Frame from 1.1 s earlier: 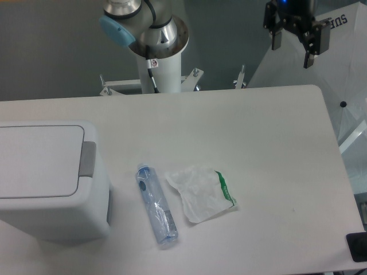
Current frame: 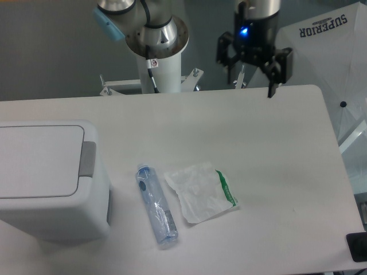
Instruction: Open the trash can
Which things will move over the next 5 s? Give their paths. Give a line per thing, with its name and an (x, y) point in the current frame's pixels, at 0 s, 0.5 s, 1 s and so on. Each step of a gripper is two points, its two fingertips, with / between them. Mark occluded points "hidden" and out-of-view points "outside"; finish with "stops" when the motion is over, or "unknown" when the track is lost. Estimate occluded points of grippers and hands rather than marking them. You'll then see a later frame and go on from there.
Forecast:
gripper: (271, 94)/(233, 82) (217, 125)/(172, 119) (162, 148)/(115, 143) (144, 158)/(98, 155) (140, 163)/(95, 159) (138, 167)/(94, 163) (138, 169)/(94, 165) (138, 171)/(93, 167) stops

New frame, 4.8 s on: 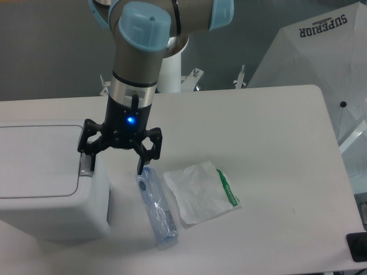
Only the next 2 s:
white trash can lid: (40, 162) (40, 162) (31, 149) (1, 104) hidden

